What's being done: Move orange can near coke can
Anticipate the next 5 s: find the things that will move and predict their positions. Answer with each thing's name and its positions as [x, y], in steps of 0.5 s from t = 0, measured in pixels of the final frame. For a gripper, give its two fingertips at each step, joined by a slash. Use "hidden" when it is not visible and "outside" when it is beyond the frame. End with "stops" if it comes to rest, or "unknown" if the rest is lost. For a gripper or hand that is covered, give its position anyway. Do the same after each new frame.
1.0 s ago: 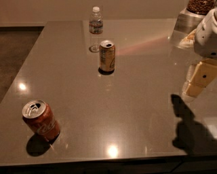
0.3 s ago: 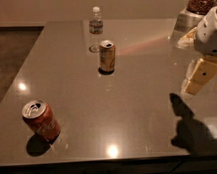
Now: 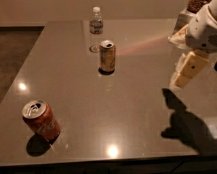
orange can: [107, 56] [107, 56] [107, 56] [107, 56] [107, 56] [107, 56] [106, 56] [105, 57] [107, 59] [107, 69] [103, 81]
robot gripper: [174, 90]/[170, 40] [150, 81]/[157, 38] [125, 73]/[143, 38] [110, 66]/[130, 36] [102, 62]/[123, 36] [96, 59]/[117, 36] [96, 56]/[109, 41] [97, 55]/[104, 46] [100, 57]/[104, 48] [100, 69]/[104, 57] [98, 83]/[101, 69]

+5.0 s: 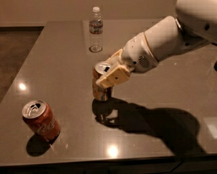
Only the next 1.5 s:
orange can: [103, 81] [91, 89] [75, 98] [65, 105]
robot gripper: [98, 83]/[101, 69] [86, 93]/[88, 74] [71, 103]/[70, 82] [61, 111]/[58, 89]

